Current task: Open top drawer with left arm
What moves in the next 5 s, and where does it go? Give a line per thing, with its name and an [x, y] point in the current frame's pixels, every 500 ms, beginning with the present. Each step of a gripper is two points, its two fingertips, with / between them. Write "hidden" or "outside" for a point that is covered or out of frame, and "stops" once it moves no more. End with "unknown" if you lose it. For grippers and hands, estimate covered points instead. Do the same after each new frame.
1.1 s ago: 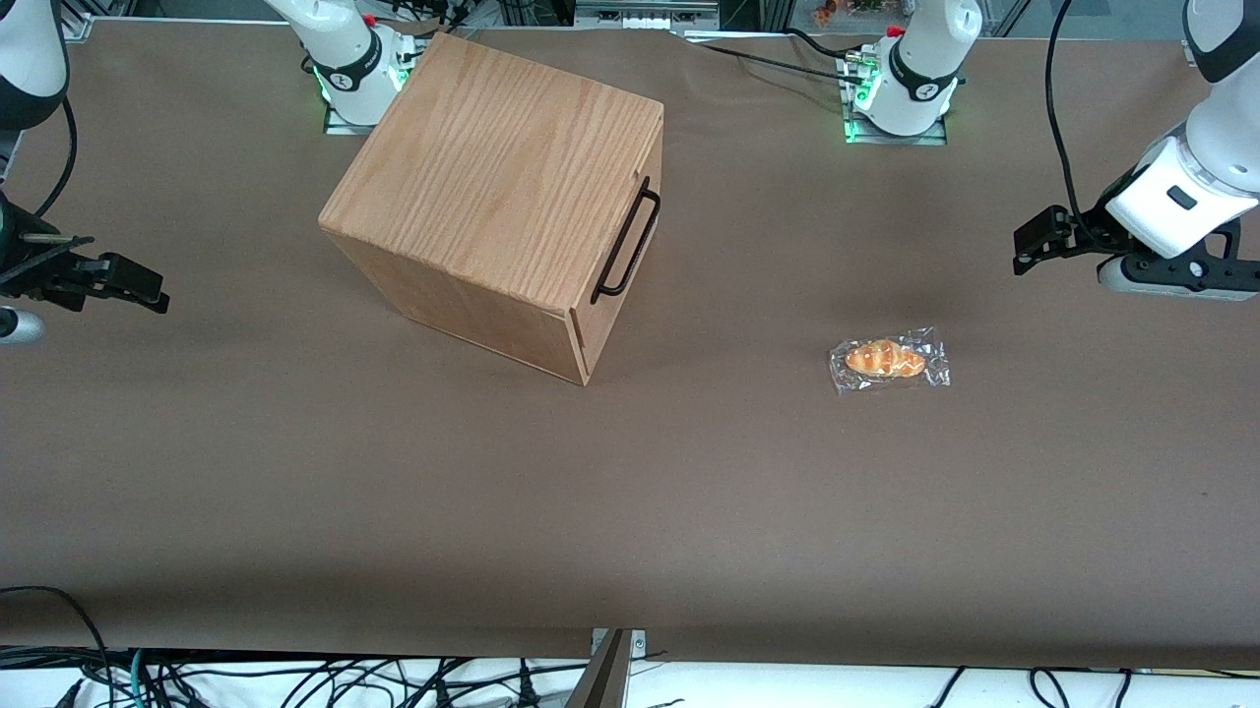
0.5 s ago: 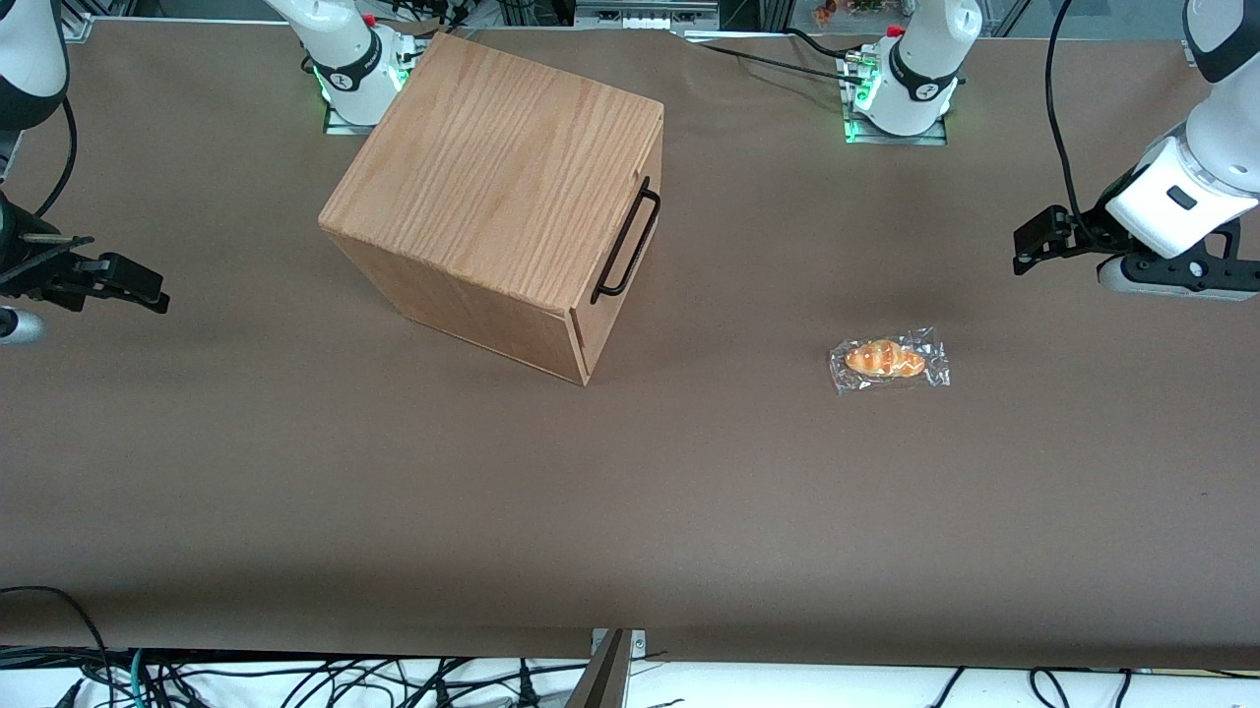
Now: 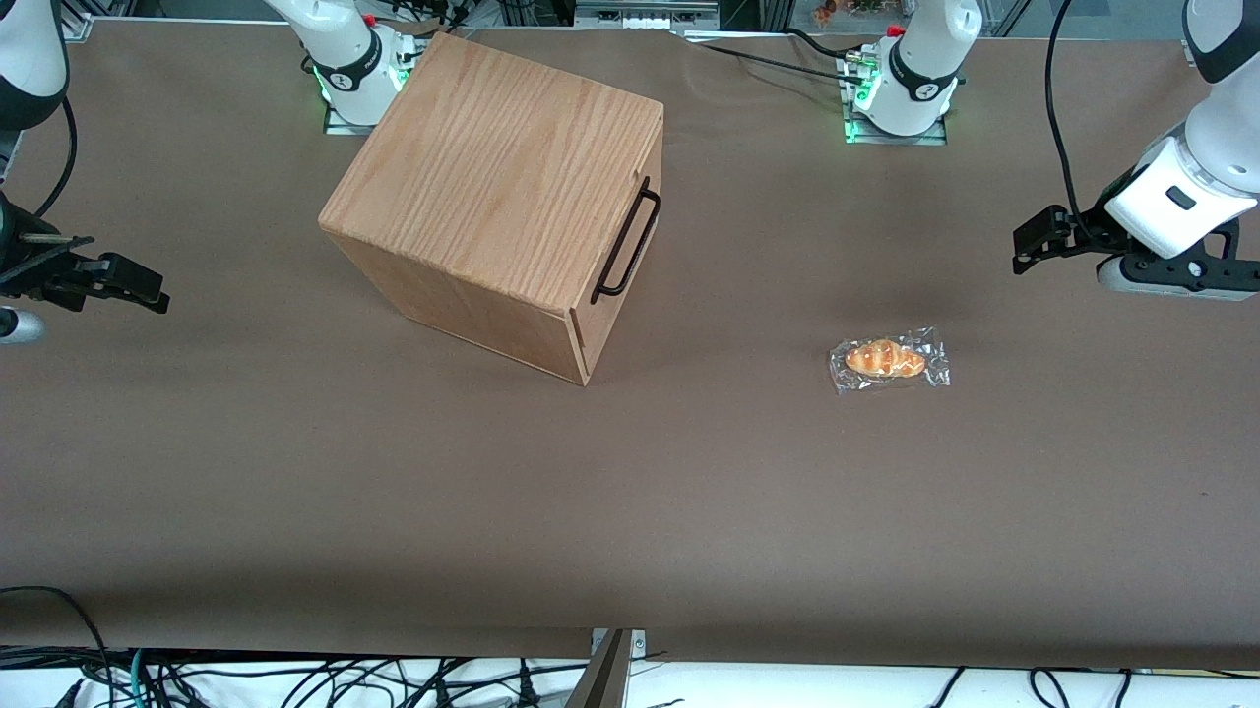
wooden top drawer with black handle: [520, 195] [520, 195] [520, 195] [520, 195] [520, 195] [520, 195] [520, 195] [520, 195] [520, 195] [525, 196] [548, 204]
gripper: [1018, 266]/[1096, 272] [1017, 265]/[1095, 272] [1016, 263]/[1093, 269] [958, 252]/[1032, 264] [775, 230]/[838, 255] [667, 241]/[723, 273] [642, 243]/[695, 276] [632, 237]/[683, 270] [634, 242]/[684, 273] [639, 247]/[688, 277] [658, 263]/[709, 291]

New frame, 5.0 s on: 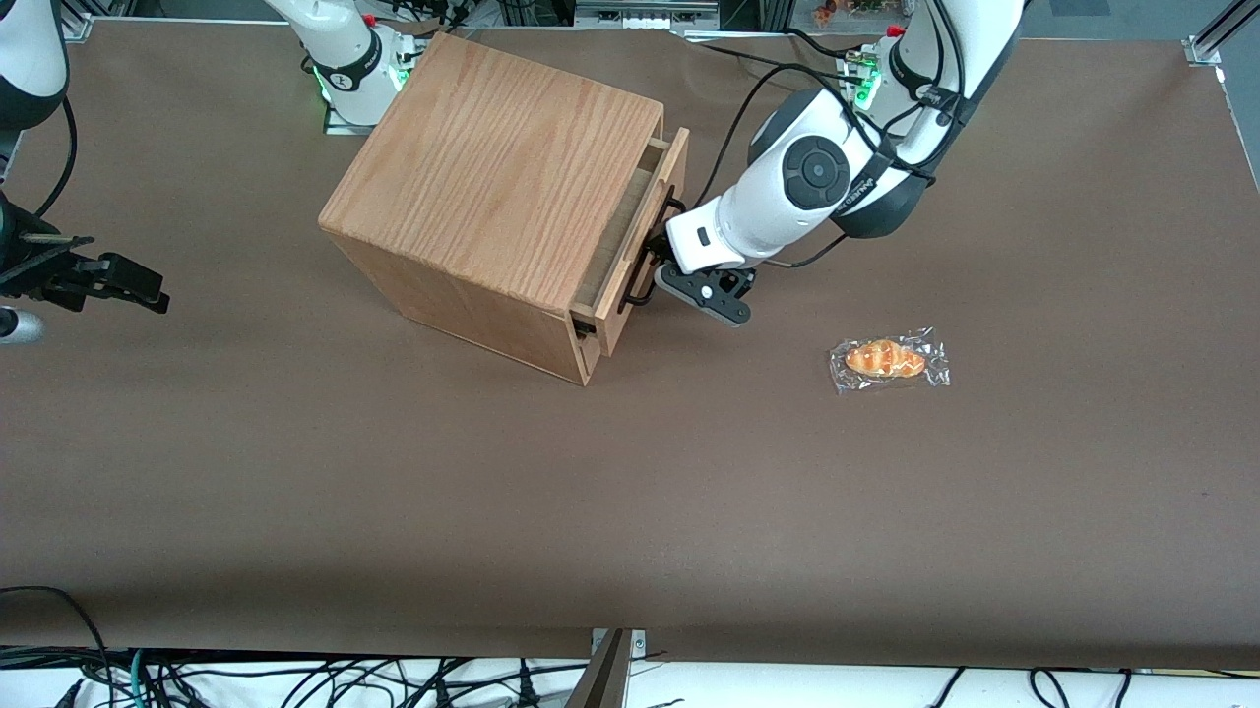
wooden top drawer with black handle: [545, 203] [573, 213] [591, 218] [602, 222] [610, 224] [617, 227] stops
gripper: [655, 261]/[706, 290] [681, 272]/[733, 297] [700, 280]/[753, 305] [712, 282]/[765, 306] [718, 283]/[772, 307] [727, 286]/[780, 309] [731, 287]/[785, 311] [732, 286]/[786, 309] [737, 277]/[793, 300] [750, 251]/[809, 277] [890, 252]/[959, 265]

